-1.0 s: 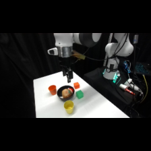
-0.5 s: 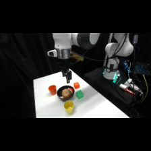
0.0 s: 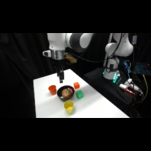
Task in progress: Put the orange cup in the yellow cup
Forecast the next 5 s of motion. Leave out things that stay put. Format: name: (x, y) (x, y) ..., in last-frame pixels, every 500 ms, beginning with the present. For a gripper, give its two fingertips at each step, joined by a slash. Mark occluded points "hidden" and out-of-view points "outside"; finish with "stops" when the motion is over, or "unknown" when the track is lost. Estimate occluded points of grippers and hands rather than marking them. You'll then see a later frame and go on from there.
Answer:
orange cup: (53, 90) (53, 90) (53, 90) (53, 90) (53, 90) (53, 90) (53, 90) (52, 90) (50, 89) (50, 87) (51, 86)
black robot gripper: (61, 83)/(58, 76) (54, 85)/(52, 78) (51, 87)/(50, 80) (50, 89)/(49, 82) (50, 91)/(49, 84) (51, 93)/(50, 87) (53, 95)/(51, 89) (52, 95)/(51, 89) (50, 92)/(49, 88) (51, 91)/(50, 87) (52, 90)/(51, 85)

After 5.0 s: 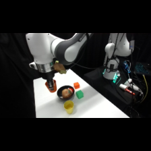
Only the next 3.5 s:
orange cup: (51, 86) (60, 91) (67, 95) (70, 99) (70, 100) (69, 101) (69, 104) (69, 105)
black robot gripper: (52, 90)/(51, 85) (63, 95)/(60, 90) (71, 99)/(67, 94) (73, 103)/(70, 98) (73, 104)/(70, 99) (72, 105)/(68, 100) (71, 107)/(67, 99) (71, 108)/(65, 99)

